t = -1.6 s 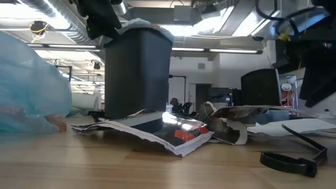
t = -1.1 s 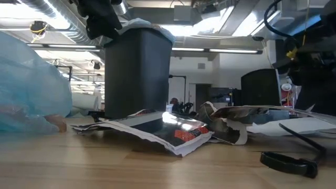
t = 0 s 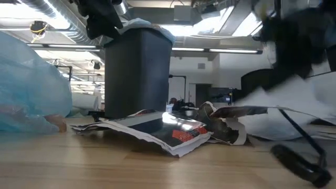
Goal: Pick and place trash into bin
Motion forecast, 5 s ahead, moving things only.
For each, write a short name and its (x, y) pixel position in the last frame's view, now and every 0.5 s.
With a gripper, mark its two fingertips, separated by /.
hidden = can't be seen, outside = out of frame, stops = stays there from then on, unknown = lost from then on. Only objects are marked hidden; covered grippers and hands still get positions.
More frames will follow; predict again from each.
white torn paper: (284, 108) (223, 60) (163, 13) hidden hidden hidden hidden hidden hidden hidden hidden
white torn paper: hidden hidden (286, 131) (286, 131) (286, 131) (286, 131) (286, 131) (285, 131) (282, 130) (278, 129) (250, 92)
black plastic strap: (301, 155) (301, 158) (301, 162) (301, 163) (301, 163) (301, 163) (301, 163) (301, 163) (302, 164) (302, 165) (301, 157)
robot's left gripper: (119, 37)/(119, 27) (123, 3)/outside outside outside (115, 4)/outside (126, 21)/(129, 14) (130, 30)/(131, 23) stops
robot's right gripper: (266, 90)/(266, 90) outside outside (152, 13)/(154, 14) outside/(176, 4) (226, 22)/(222, 30) (299, 89)/(297, 95) (289, 107)/(299, 120) (285, 115)/(295, 129) (273, 117)/(281, 129) (262, 104)/(262, 104)

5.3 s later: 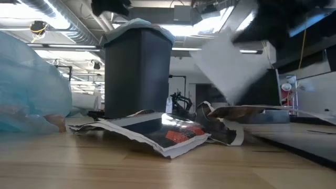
white torn paper: (229, 64) (180, 5) hidden hidden hidden hidden hidden hidden hidden hidden hidden
large brown and white page: (270, 113) (270, 113) (270, 113) (270, 113) (270, 113) (270, 113) (270, 113) (270, 113) (274, 121) (239, 86) (178, 22)
dark brown paper scrap: (234, 129) (234, 129) (234, 129) (234, 129) (234, 129) (234, 129) (234, 129) (234, 129) hidden hidden (223, 129)
curled black and white scrap: (217, 125) (217, 125) (217, 125) (217, 125) (217, 125) (217, 125) (217, 125) (217, 125) (212, 124) (209, 123) (206, 124)
flat glossy black scrap: (197, 136) (197, 136) (197, 136) (197, 136) (197, 136) (197, 136) (197, 136) (197, 136) hidden hidden (186, 135)
black and red magazine page: (148, 133) (148, 133) (148, 133) (148, 133) (148, 133) (148, 133) (148, 133) (148, 133) (144, 133) (138, 132) (132, 130)
black plastic strap: (299, 151) (297, 150) (297, 150) (297, 150) (297, 150) (297, 150) (297, 150) (297, 150) hidden hidden (284, 154)
robot's left gripper: (127, 13)/(127, 5) outside outside outside outside outside outside (121, 2)/outside (123, 3)/outside outside outside
robot's right gripper: (233, 44)/(233, 44) outside outside (151, 8)/(157, 12) (165, 3)/(170, 13) (240, 82)/(239, 88) (298, 88)/(300, 106) (311, 102)/(308, 127) (298, 97)/(286, 121) (259, 70)/(259, 71) outside

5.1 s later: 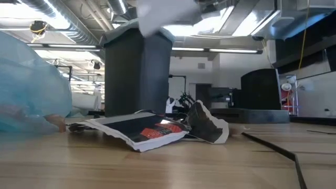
large brown and white page: (165, 9) (153, 4) hidden hidden hidden hidden hidden hidden hidden hidden hidden
dark brown paper scrap: (223, 129) (223, 129) (223, 129) (223, 129) (223, 129) (221, 129) (203, 91) (185, 36) hidden hidden hidden
robot's right gripper: outside outside outside/(166, 6) (182, 12)/(185, 23) (208, 65)/(206, 75) (201, 123)/(197, 129) (201, 104)/(201, 105) outside outside outside/(165, 7) (181, 12)/(183, 24)

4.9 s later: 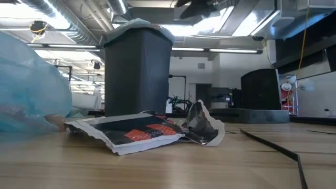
red and black striped scrap: (156, 120) (156, 120) (156, 120) (150, 123) (153, 97) (139, 20) (145, 19) hidden hidden hidden hidden
black and red magazine page: (125, 132) (125, 132) (125, 132) (113, 134) (117, 121) (92, 123) (108, 132) (114, 135) stops
robot's right gripper: (177, 6)/(180, 18) (182, 53)/(185, 70) (160, 98)/(167, 115) (137, 115)/(143, 125) (148, 87)/(148, 87) (144, 8)/(144, 8) outside (151, 10)/(157, 15) (164, 6)/(169, 19) (198, 71)/(201, 81) (207, 102)/(221, 112)

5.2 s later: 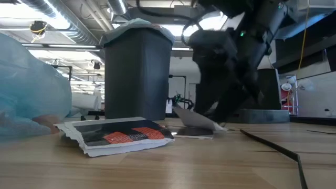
curled black and white scrap: (197, 121) (188, 124) hidden hidden hidden hidden hidden hidden hidden hidden hidden
flat glossy black scrap: (186, 133) (177, 135) (176, 135) (174, 135) (174, 135) (174, 135) (174, 135) (176, 133) (180, 128) (185, 122) (193, 119)
robot's left gripper: outside outside outside outside outside outside outside (111, 36)/(109, 32) (134, 84)/(130, 83) (148, 132)/(145, 135) (161, 128)/(160, 130)
robot's right gripper: (199, 112)/(214, 123) (193, 129)/(196, 131) (173, 47)/(173, 48) outside (155, 4)/(158, 8) outside (170, 15)/(178, 29) (187, 50)/(201, 77) (196, 92)/(218, 121) (189, 106)/(211, 131) (175, 101)/(193, 126)

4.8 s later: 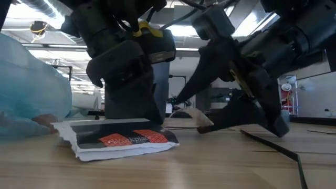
flat glossy black scrap: (187, 119) (201, 120) (172, 54) hidden (156, 9) (160, 17) hidden hidden hidden hidden hidden
robot's left gripper: (160, 128)/(159, 130) (160, 128)/(159, 130) (148, 47)/(147, 40) (117, 8)/(119, 3) (109, 13)/(111, 9) (110, 15)/(112, 11) (109, 18)/(111, 13) (102, 67)/(100, 65) (108, 112)/(102, 113) (94, 129)/(93, 129) (100, 69)/(100, 69)
robot's right gripper: (181, 109)/(202, 134) (177, 105)/(191, 123) (179, 51)/(179, 51) outside (149, 1)/(150, 3) (155, 3)/(163, 14) outside/(172, 2) (182, 11)/(186, 23) (180, 21)/(187, 40) (183, 20)/(191, 38) outside

